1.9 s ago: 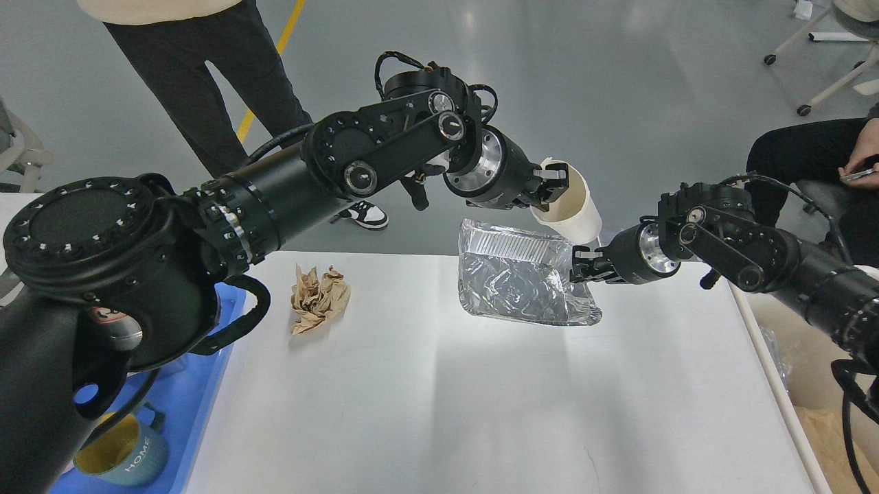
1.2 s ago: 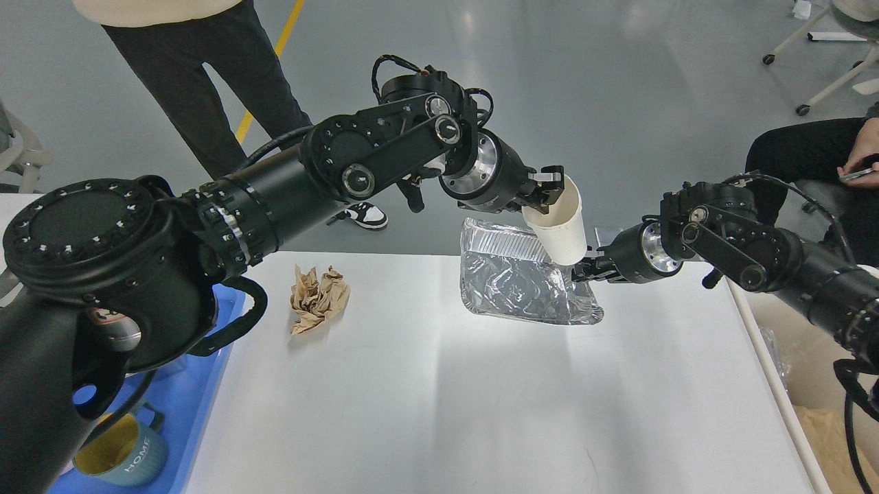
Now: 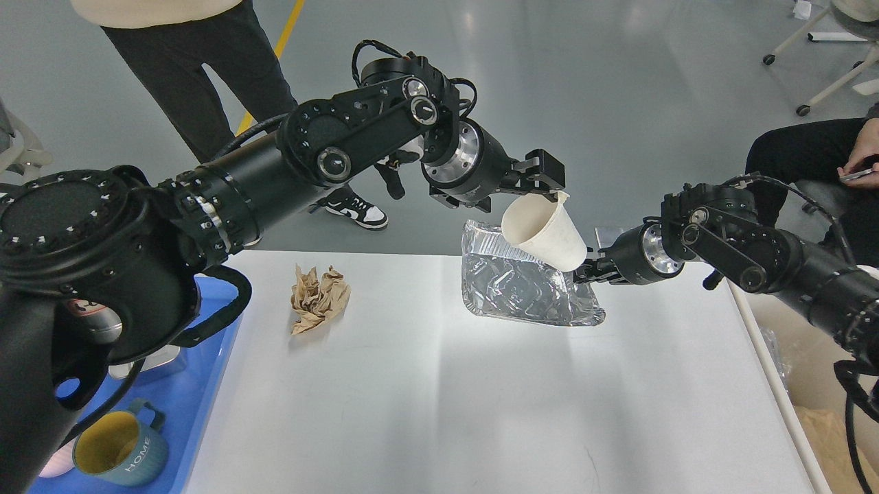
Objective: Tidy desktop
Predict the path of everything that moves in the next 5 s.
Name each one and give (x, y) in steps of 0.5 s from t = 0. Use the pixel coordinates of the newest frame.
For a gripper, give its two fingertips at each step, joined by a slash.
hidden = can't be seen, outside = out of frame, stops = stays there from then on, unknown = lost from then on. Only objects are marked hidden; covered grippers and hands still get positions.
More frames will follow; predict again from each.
white paper cup: (545, 231) (542, 283) (549, 277) (545, 275) (539, 281) (536, 285) (529, 285) (538, 284) (538, 286) stops
aluminium foil tray: (526, 276) (533, 287) (539, 283) (535, 283) (529, 288) (525, 290) (518, 292) (527, 288) stops
robot's left gripper: (551, 193)/(491, 203) (543, 187)/(483, 197) (516, 170)/(460, 186) (448, 154)/(393, 170) (275, 183)/(223, 199) (42, 252)/outside (52, 234)/(6, 273) (224, 231)/(180, 251) (311, 276)/(267, 288) (330, 283)/(287, 294) (345, 294)/(302, 302)

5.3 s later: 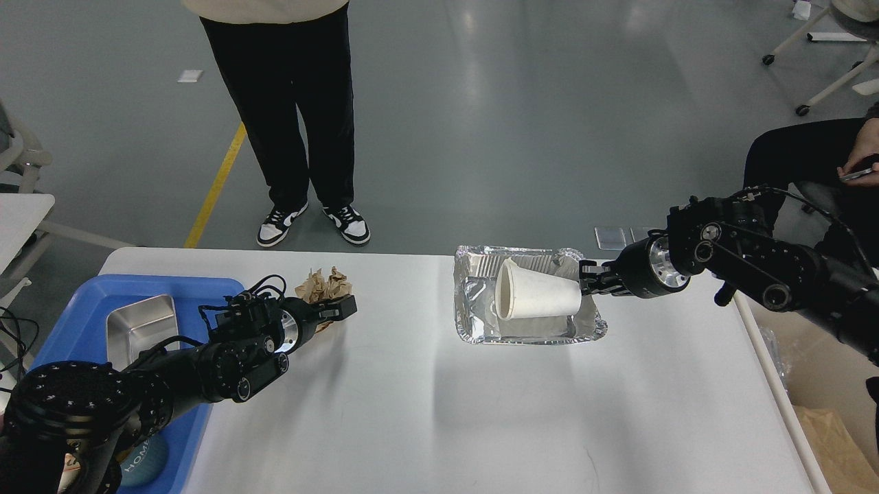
crumpled brown paper: (321, 299) (324, 298) (327, 299) (333, 298) (322, 272) (225, 142) (253, 90) (416, 114) (541, 219) (551, 253) (562, 243)
robot's left gripper: (345, 296)/(301, 304) (352, 308)/(310, 313) (342, 316)/(315, 319) (333, 316)/(333, 316) (318, 285)/(318, 285) (220, 168)/(220, 168) (183, 116)/(183, 116) (401, 135)/(401, 135) (541, 246)/(540, 246) (541, 282)/(526, 275) (558, 273)/(504, 255)

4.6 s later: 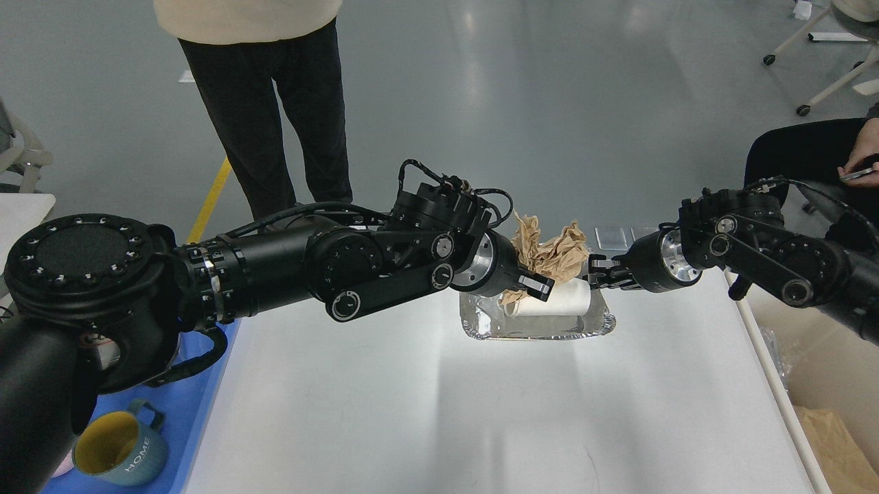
white paper cup: (545, 292) (545, 298) (548, 297) (550, 295) (554, 299) (558, 302) (627, 294) (711, 311) (795, 328) (841, 344) hidden
aluminium foil tray: (534, 292) (536, 294) (536, 293) (539, 291) (542, 294) (546, 296) (621, 286) (712, 304) (803, 322) (853, 352) (838, 389)
crumpled brown paper: (548, 255) (566, 240) (568, 242) (571, 242) (575, 245) (578, 247) (643, 239) hidden hidden (876, 347) (850, 398)
robot's left gripper: (546, 284)/(515, 271) (560, 269)/(506, 252) (576, 246)/(520, 233) (569, 162)/(511, 169) (336, 84)/(334, 140) (224, 138)/(246, 190) (255, 165)/(278, 213) (261, 178)/(284, 225) (269, 182)/(293, 229) (267, 204)/(291, 249) (267, 210)/(291, 255)
robot's right gripper: (581, 282)/(581, 282) (582, 283)/(582, 283) (583, 282)/(583, 282) (586, 281)/(586, 281) (590, 283)/(590, 283) (591, 287)/(591, 287) (690, 281)/(690, 281) outside outside outside outside

